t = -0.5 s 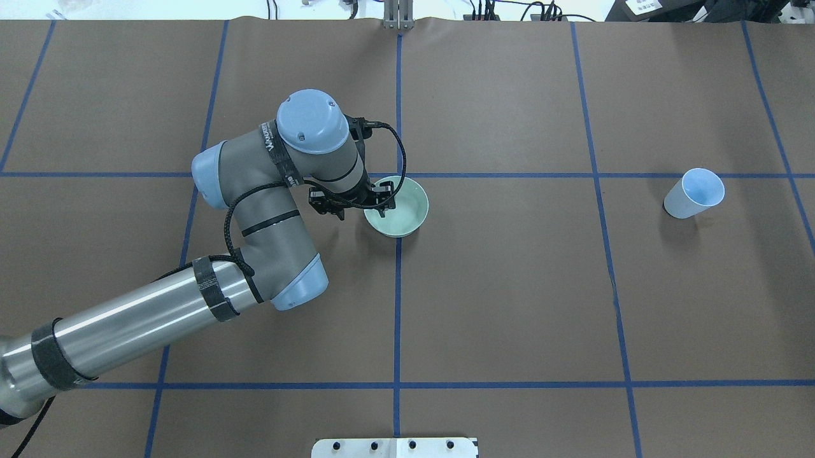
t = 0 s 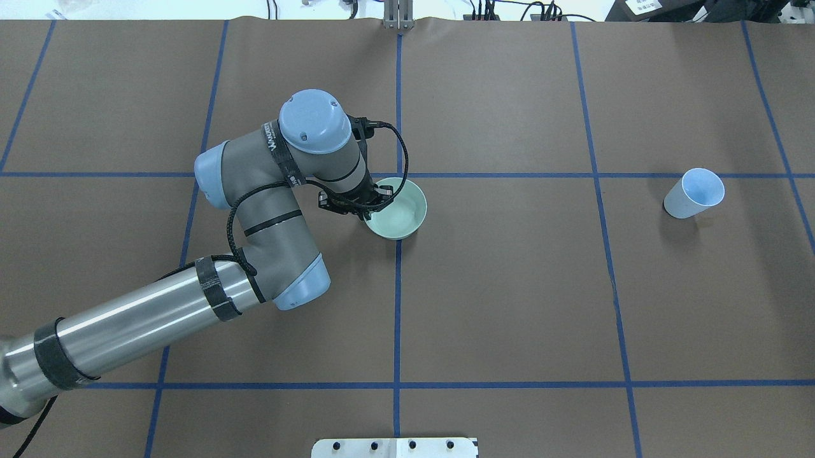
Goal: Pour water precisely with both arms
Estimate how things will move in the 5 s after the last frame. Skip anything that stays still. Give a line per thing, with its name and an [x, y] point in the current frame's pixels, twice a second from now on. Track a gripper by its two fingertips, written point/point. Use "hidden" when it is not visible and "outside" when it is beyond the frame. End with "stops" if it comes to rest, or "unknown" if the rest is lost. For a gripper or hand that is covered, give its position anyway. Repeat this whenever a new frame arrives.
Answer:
pale green bowl: [395, 207] [346, 189] [298, 171] [215, 175] [109, 197] [76, 214] stops
robot's left gripper: [362, 212]/[367, 212] [356, 195]/[357, 195] [297, 163]/[298, 163] [188, 170]/[189, 170] [82, 189]/[83, 190] [47, 205]/[48, 206] [44, 209]/[49, 210] outside/[32, 181] outside outside outside

